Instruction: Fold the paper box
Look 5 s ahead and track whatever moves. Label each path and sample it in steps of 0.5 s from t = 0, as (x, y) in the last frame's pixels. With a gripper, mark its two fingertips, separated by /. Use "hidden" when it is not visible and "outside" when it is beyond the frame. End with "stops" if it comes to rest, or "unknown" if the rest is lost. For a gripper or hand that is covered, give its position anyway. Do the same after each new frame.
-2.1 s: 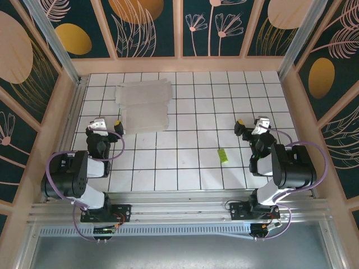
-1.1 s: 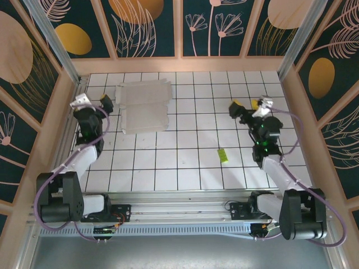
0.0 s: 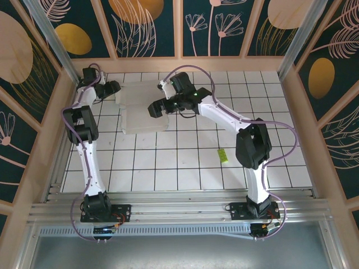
white and blue paper box: (144, 106) (146, 108) (167, 118) (176, 121) (176, 122) (176, 122) (178, 105) (173, 114) stops
robot's left gripper: (110, 93)/(118, 88) (122, 94)/(122, 94) (143, 96)/(143, 96) (153, 96)/(153, 96) (154, 97)/(154, 97) (153, 97)/(153, 97) (135, 90)/(142, 85) (161, 97)/(164, 86) (168, 97)/(170, 88) (173, 92)/(174, 86) (175, 93)/(175, 93)
robot's right gripper: (150, 112)/(165, 106) (162, 101)/(177, 100) (198, 87)/(213, 90) (210, 111)/(222, 114) (204, 116)/(210, 117) (203, 114)/(204, 114) (206, 99)/(206, 99) (200, 113)/(201, 113) (200, 117)/(200, 117) (199, 118)/(199, 118) (199, 125)/(202, 123)

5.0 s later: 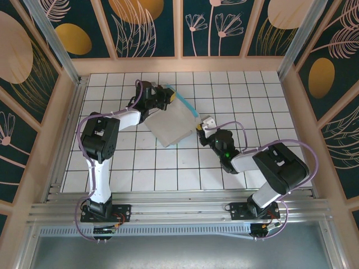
white and blue paper box: (171, 116) (171, 118) (173, 125) (177, 124) (178, 125) (177, 126) (176, 126) (176, 126) (176, 127) (177, 129) (177, 130)
robot's left gripper: (175, 93)/(175, 93) (177, 95)/(177, 95) (183, 103)/(183, 103) (186, 103)/(186, 103) (186, 107)/(186, 107) (185, 107)/(185, 107) (185, 108)/(185, 108) (185, 108)/(185, 108) (185, 108)/(185, 107) (168, 92)/(175, 87) (174, 85)/(181, 87)
robot's right gripper: (199, 125)/(203, 123) (198, 110)/(209, 103) (191, 99)/(198, 101) (192, 109)/(197, 111) (192, 110)/(197, 112) (191, 112)/(197, 115) (190, 112)/(198, 117) (190, 110)/(196, 114) (189, 114)/(194, 117) stops

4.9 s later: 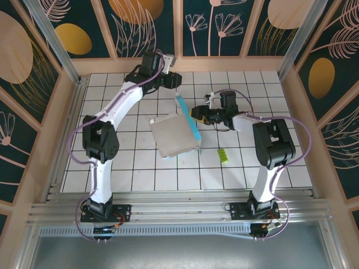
robot's left gripper: (173, 78)/(180, 79) (176, 96)/(182, 98) (179, 99)/(184, 101) (181, 100)/(185, 101) (175, 98)/(182, 100) (157, 99)/(167, 101) (167, 111)/(175, 113) (173, 109)/(179, 111) (175, 110)/(180, 112) (177, 109)/(183, 110) (179, 109)/(184, 110)

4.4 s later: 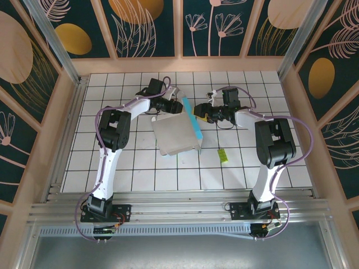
robot's left gripper: (178, 109)/(183, 110) (178, 109)/(183, 110) (180, 109)/(184, 110) (178, 107)/(183, 109) (181, 109)/(185, 110) (183, 109)/(185, 110) (183, 110)/(186, 111) (184, 112)/(186, 112) (180, 111)/(184, 112) (168, 93)/(173, 96) (174, 95)/(178, 101)

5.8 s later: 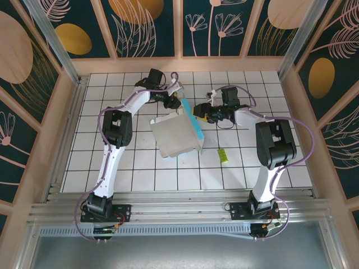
white and blue paper box: (178, 129) (180, 129) (182, 128) (183, 128) (185, 127) (183, 128) (181, 130) (181, 135) (181, 137) (183, 136) (186, 135)
robot's left gripper: (180, 101)/(182, 105) (181, 103)/(181, 103) (182, 104)/(182, 104) (182, 104)/(182, 104) (182, 104)/(182, 104) (180, 107)/(181, 108) (180, 97)/(181, 98) (175, 104)/(179, 106) (170, 109)/(175, 112) (172, 116)/(173, 116) (174, 110)/(175, 110)
robot's right gripper: (192, 114)/(197, 117) (193, 111)/(200, 115) (197, 101)/(209, 99) (190, 115)/(200, 108) (198, 109)/(200, 108) (198, 109)/(199, 108) (198, 114)/(199, 113) (202, 118)/(203, 117) (203, 120)/(204, 119) (204, 119)/(204, 118) (203, 110)/(204, 109)

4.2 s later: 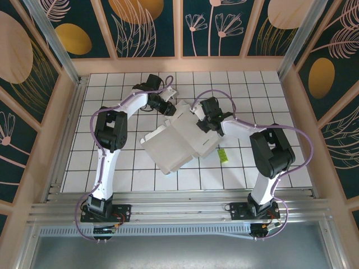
white and blue paper box: (181, 137) (184, 136) (188, 134) (190, 135) (189, 141) stops
robot's left gripper: (172, 111)/(175, 113) (173, 113)/(173, 113) (175, 111)/(176, 112) (174, 120)/(175, 121) (170, 123)/(174, 125) (162, 114)/(167, 117) (154, 109)/(159, 113) (167, 117)/(170, 120) (171, 121)/(173, 125) (172, 128)/(175, 131) (172, 124)/(175, 128)
robot's right gripper: (203, 121)/(204, 120) (203, 115)/(204, 114) (203, 109)/(203, 108) (201, 113)/(202, 112) (201, 119)/(201, 118) (200, 121)/(200, 120) (200, 120)/(200, 119) (200, 120)/(200, 119) (199, 121)/(199, 120) stops

